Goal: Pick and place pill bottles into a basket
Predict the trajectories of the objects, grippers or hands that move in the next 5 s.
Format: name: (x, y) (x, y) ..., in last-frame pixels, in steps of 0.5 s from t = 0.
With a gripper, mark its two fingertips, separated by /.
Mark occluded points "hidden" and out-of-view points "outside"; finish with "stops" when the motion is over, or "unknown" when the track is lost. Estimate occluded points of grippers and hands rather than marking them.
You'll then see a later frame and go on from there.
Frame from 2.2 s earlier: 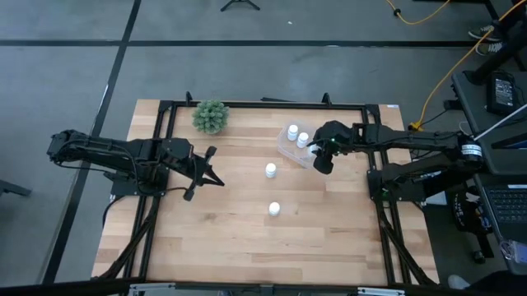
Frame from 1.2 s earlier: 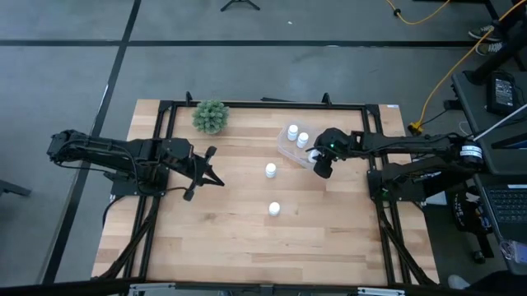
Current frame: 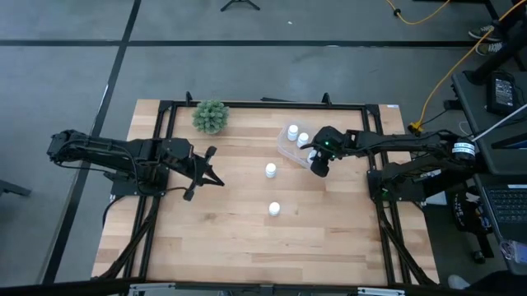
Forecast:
robot's left gripper: (224, 185)/(224, 185) (224, 185)/(224, 185) (222, 184)/(222, 184) (221, 173)/(221, 173) (217, 170)/(217, 170) stops
robot's right gripper: (311, 159)/(315, 151) (309, 158)/(314, 149) (299, 150)/(303, 138) (292, 163)/(294, 151) (279, 175)/(280, 162) (275, 176)/(276, 164) (275, 174)/(277, 163) (270, 174)/(271, 162) (268, 174)/(268, 162) stops

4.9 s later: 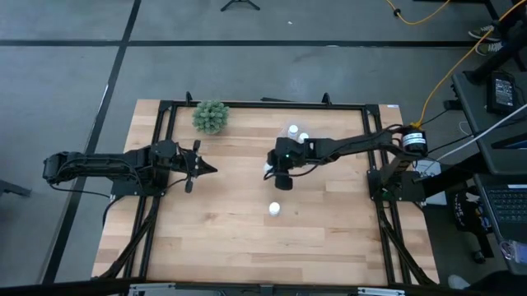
white pill bottle: (269, 169) (276, 156) (283, 143) (294, 142) (298, 146) (300, 150) stops
robot's right gripper: (268, 172)/(268, 164) (268, 157)/(268, 149) (282, 144)/(284, 137) (295, 138)/(298, 130) (296, 143)/(300, 136) (299, 147)/(303, 141) (299, 148)/(304, 143) (298, 151)/(302, 145) stops

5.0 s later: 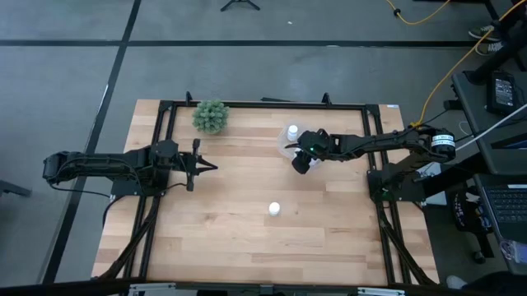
robot's right gripper: (296, 153)/(302, 146) (297, 153)/(302, 146) (296, 153)/(302, 146) (295, 151)/(301, 142) (286, 157)/(288, 148) (285, 181)/(285, 179) (286, 200)/(286, 200) (284, 209)/(285, 202) (279, 219)/(280, 202) (276, 217)/(278, 200) (274, 216)/(276, 199)

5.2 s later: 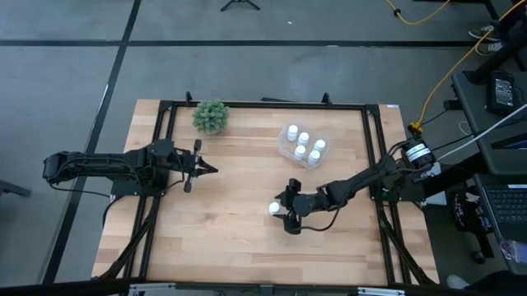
white pill bottle: (274, 209) (274, 209) (274, 207) (273, 207) (271, 199) (280, 172) (289, 147) (297, 126) (294, 128) (290, 134) (289, 139)
robot's left gripper: (218, 171)/(218, 171) (218, 171)/(218, 171) (218, 171)/(218, 171) (218, 171)/(218, 171) (218, 171)/(218, 171) (218, 172)/(218, 172) (218, 171)/(218, 171) (219, 162)/(219, 162) stops
robot's right gripper: (274, 216)/(276, 199) (273, 213)/(275, 200) (273, 211)/(274, 202) (273, 210)/(273, 202) (270, 202)/(270, 194) (279, 176)/(280, 168) (289, 151)/(290, 143) (296, 125)/(299, 118) (290, 130)/(293, 123) (288, 134)/(291, 127) (287, 140)/(290, 134)

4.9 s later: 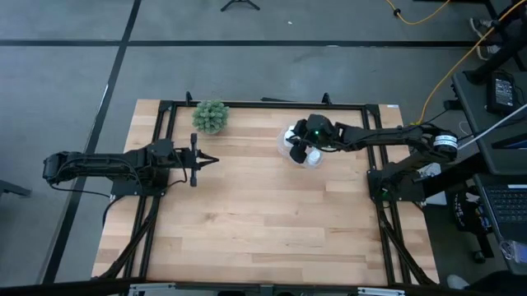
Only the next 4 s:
robot's left gripper: (219, 160)/(219, 160) (219, 160)/(219, 160) (219, 160)/(219, 160) (219, 160)/(219, 160) (217, 155)/(217, 155) (208, 154)/(208, 154) stops
robot's right gripper: (287, 139)/(291, 133) (286, 143)/(290, 137) (285, 145)/(290, 137) (287, 142)/(292, 133) (294, 132)/(294, 131) (306, 148)/(306, 148) (326, 155)/(326, 155) (327, 164)/(327, 163) unknown

